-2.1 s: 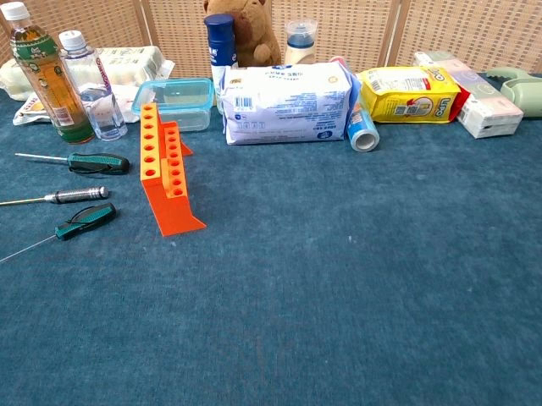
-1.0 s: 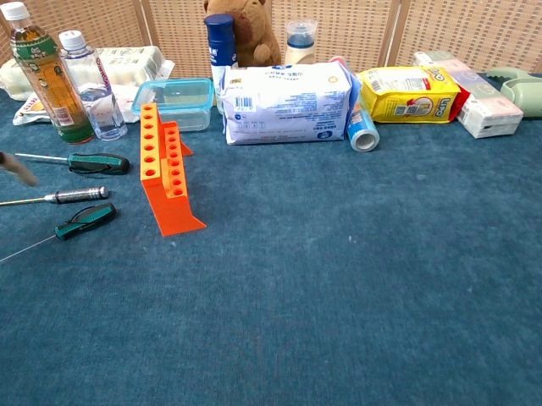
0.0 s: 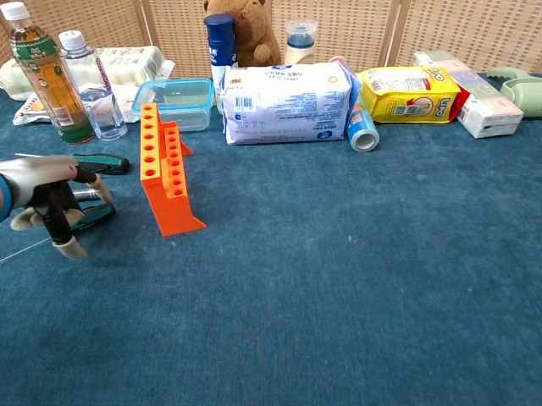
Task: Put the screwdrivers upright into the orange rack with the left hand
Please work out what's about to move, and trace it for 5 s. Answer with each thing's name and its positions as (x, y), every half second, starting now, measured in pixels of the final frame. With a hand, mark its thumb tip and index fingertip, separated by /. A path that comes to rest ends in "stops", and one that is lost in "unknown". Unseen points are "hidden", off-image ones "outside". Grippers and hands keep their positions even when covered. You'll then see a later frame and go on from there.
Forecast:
green and black thin screwdriver: (64, 232) (61, 227) (61, 228) (61, 228) (61, 227) (60, 226) (55, 220) (27, 192) (8, 133) (13, 79) (35, 65)
left robot hand: (85, 256)/(111, 201) (86, 257)/(115, 199) (91, 244)/(117, 200) (91, 239)/(114, 204) (89, 237)/(109, 209) (88, 232)/(106, 215) (84, 228)/(102, 213) (53, 200)/(77, 188) (15, 130)/(34, 118) (0, 57)/(13, 42) (0, 31)/(10, 5)

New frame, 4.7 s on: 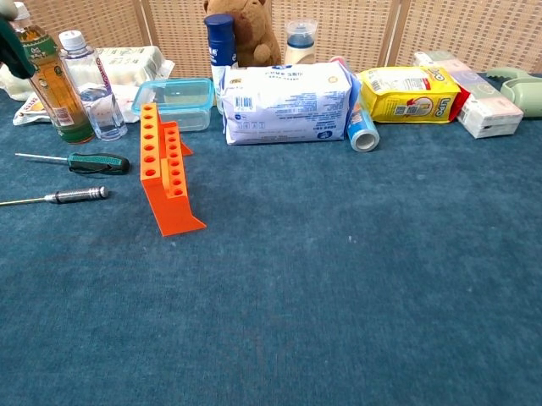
green and black thin screwdriver: (20, 61) (44, 68) (79, 75) (99, 84) (107, 94) (114, 107) (129, 126) (145, 143) (150, 152) (150, 159) (150, 161)
left robot hand: (0, 30)/(12, 12) (0, 32)/(8, 0) (45, 52)/(64, 18) (72, 66)/(95, 33) (82, 75)/(104, 45) (90, 87)/(112, 58) (108, 106)/(129, 78) (129, 122)/(150, 96) (135, 132)/(156, 106) (135, 136)/(158, 102) (93, 106)/(119, 64)

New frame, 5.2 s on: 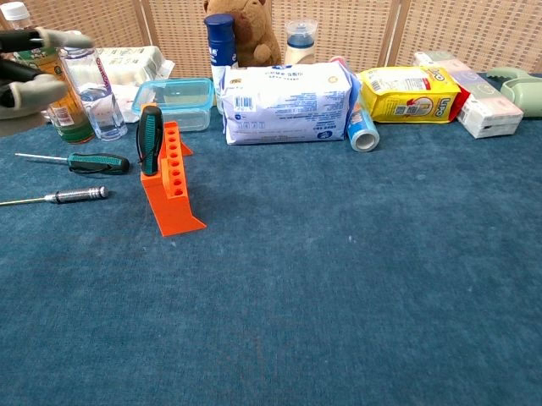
silver metal-handled screwdriver: (56, 197) (56, 197) (56, 197) (56, 197) (56, 197) (55, 196) (53, 197) (51, 199) (43, 185) (39, 160) (37, 133)
left robot hand: (65, 87)/(91, 42) (43, 161)/(63, 125) (64, 196)/(81, 171) (76, 205)/(92, 182) (79, 209)/(95, 187) (79, 212)/(94, 190) (77, 211)/(91, 200) (75, 213)/(89, 203) (61, 196)/(76, 181) (36, 159)/(54, 146) (18, 122)/(38, 109)

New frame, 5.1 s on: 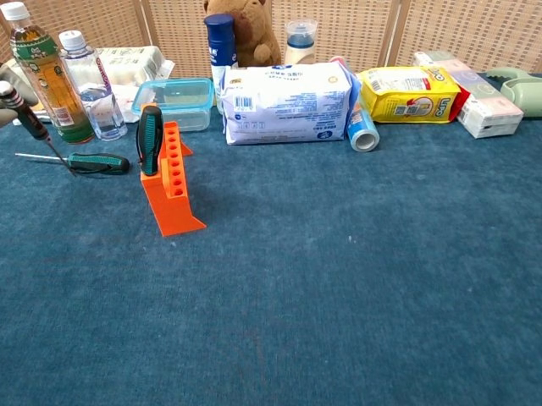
silver metal-handled screwdriver: (37, 128) (48, 105) (64, 82) (88, 68) (99, 73) (107, 78) (109, 78) (105, 74) (102, 68) (105, 72) (108, 74)
left robot hand: (15, 115)/(36, 101) (14, 81)/(39, 67) (28, 54)/(55, 40) (54, 39)/(80, 25) (72, 48)/(95, 35) (81, 52)/(104, 40) (84, 53)/(107, 40) (80, 48)/(103, 35) (75, 41)/(99, 30) (79, 47)/(102, 34) (82, 49)/(105, 36)

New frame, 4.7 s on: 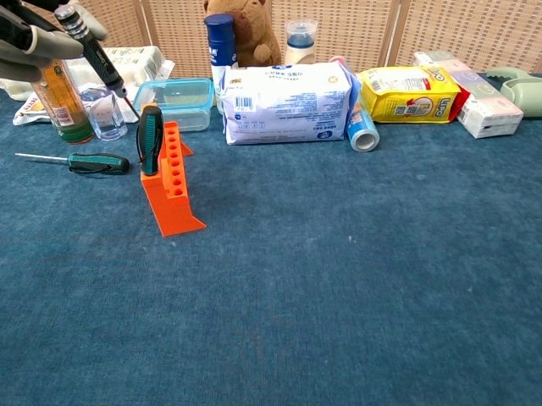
silver metal-handled screwdriver: (108, 74) (108, 74) (102, 72) (102, 76) (108, 88) (117, 108) (127, 127) (129, 131) (133, 133) (136, 135) (141, 134)
left robot hand: (82, 49)/(106, 36) (81, 49)/(104, 36) (75, 46)/(99, 34) (76, 49)/(99, 37) (82, 61)/(104, 49) (91, 82)/(112, 70) (102, 102)/(121, 92) (105, 105)/(123, 96) (106, 104)/(128, 93) (109, 102)/(135, 89) (116, 89)/(141, 74)

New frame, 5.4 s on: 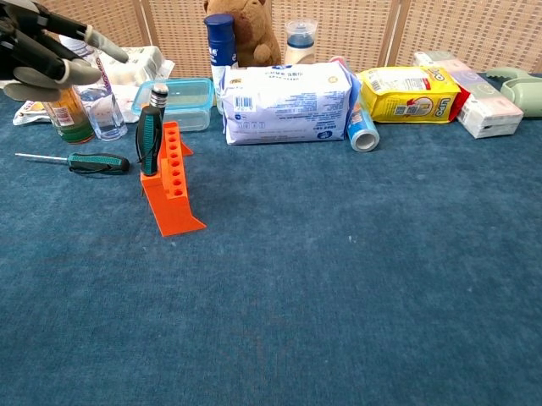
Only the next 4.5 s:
left robot hand: (100, 75)/(127, 59) (108, 60)/(134, 24) (120, 77)/(141, 29) (153, 88)/(155, 48) (207, 72)/(177, 65) (239, 65)/(189, 80) (229, 70)/(173, 85) (215, 60)/(148, 77) (238, 70)/(170, 83) (258, 84)/(190, 94)

